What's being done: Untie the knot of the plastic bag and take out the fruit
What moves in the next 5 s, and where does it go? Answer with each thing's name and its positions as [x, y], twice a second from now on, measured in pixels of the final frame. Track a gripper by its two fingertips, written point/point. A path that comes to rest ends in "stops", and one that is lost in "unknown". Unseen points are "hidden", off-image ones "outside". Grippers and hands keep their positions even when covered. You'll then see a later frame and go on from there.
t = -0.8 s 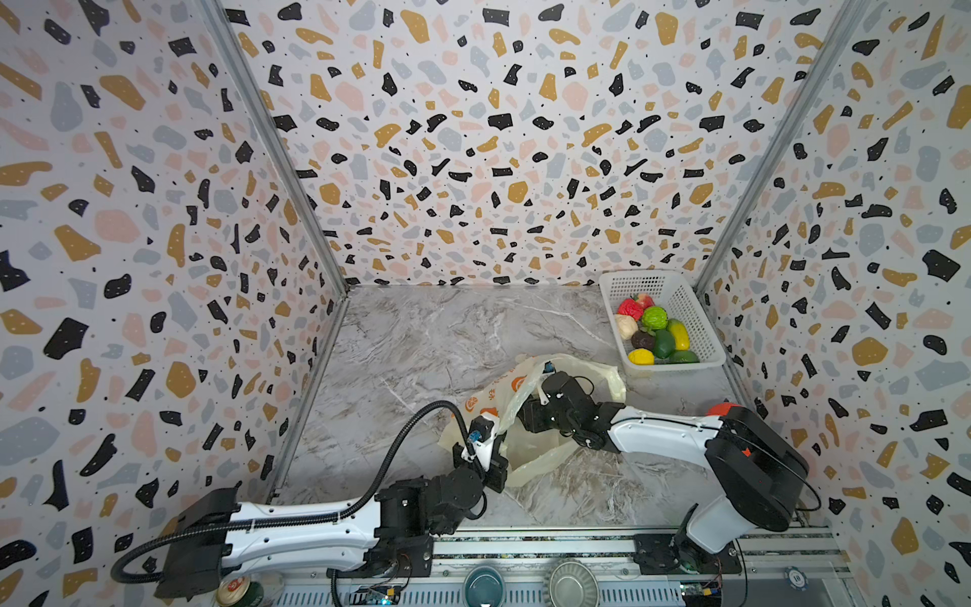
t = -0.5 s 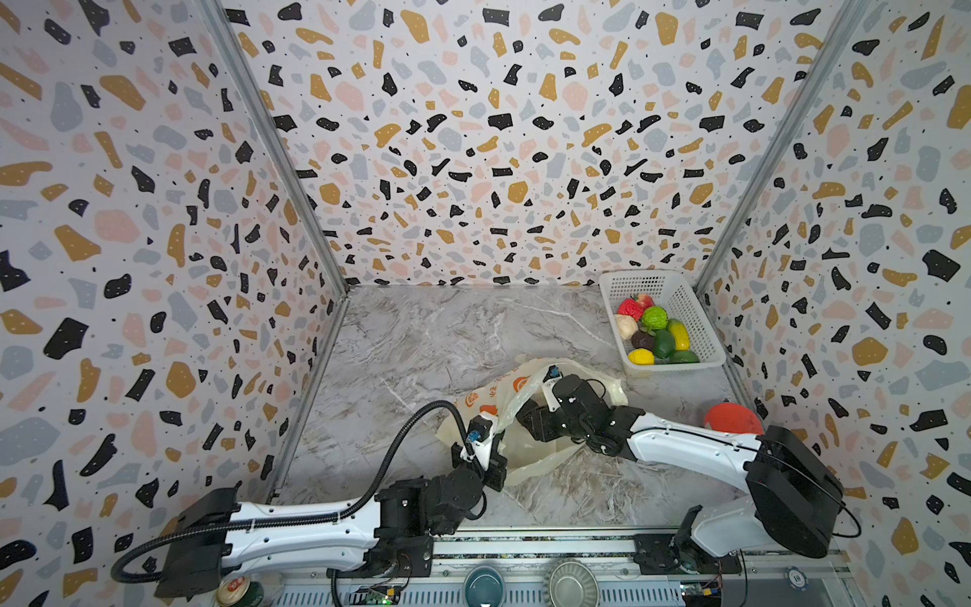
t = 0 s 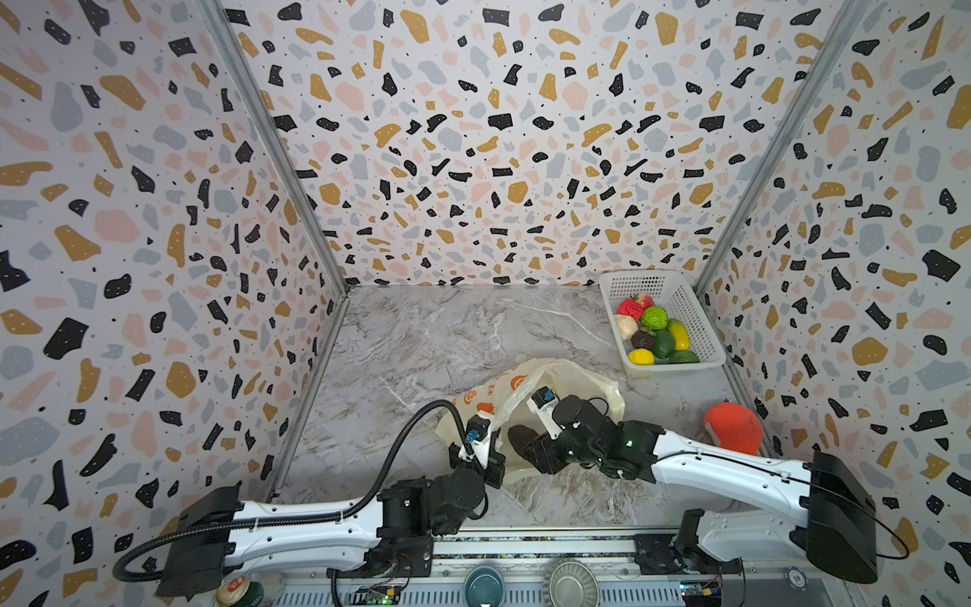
pale yellow plastic bag: [534, 417] [533, 416] [532, 416] [534, 416] [534, 416] [536, 416] [537, 416] [531, 397] [530, 376] [537, 371] [538, 375]
dark avocado: [526, 443] [546, 415] [577, 373] [620, 324] [650, 299] [658, 301] [666, 302] stops
left gripper: [476, 439]/[484, 440] [474, 438]/[482, 439] [472, 436]/[479, 437] [471, 434]/[478, 436] [470, 434]/[478, 435] [469, 433]/[476, 435] [467, 432]/[475, 434] [467, 409]/[475, 409] [466, 382]/[492, 381] [462, 366]/[507, 366] [424, 373]/[474, 371]
right gripper: [526, 455]/[539, 434] [546, 428]/[559, 408] [577, 387]/[587, 367] [618, 337]/[629, 319] [645, 309]/[656, 294] [654, 306]/[664, 290] [663, 303]/[672, 287] [649, 322]/[661, 305] [637, 344]/[648, 325] [633, 360]/[642, 339] [637, 372]/[642, 350]

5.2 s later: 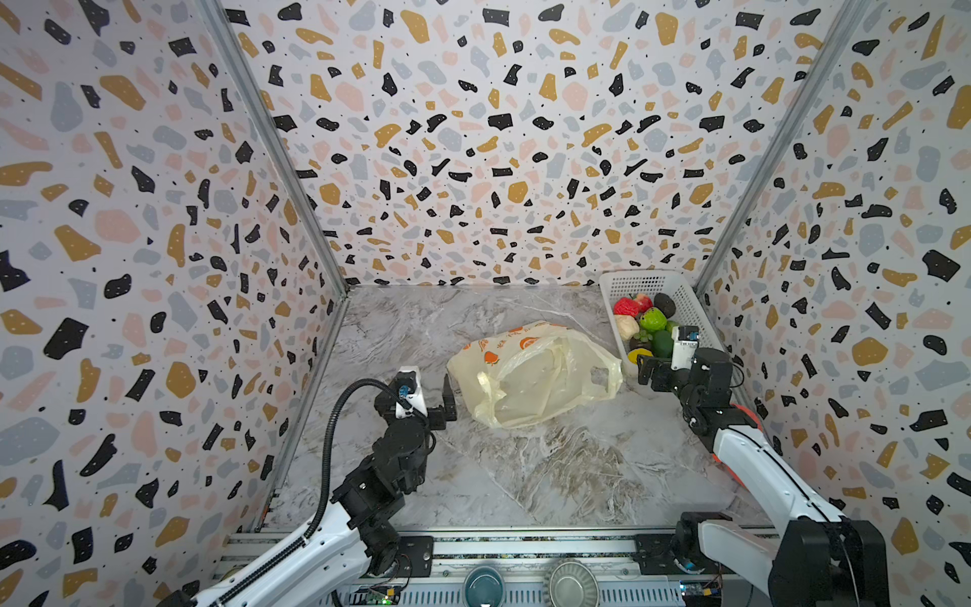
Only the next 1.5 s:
left gripper: [393, 381]/[448, 375] [363, 388]/[414, 379] stops
right gripper: [639, 381]/[642, 358] [633, 395]/[634, 369] stops

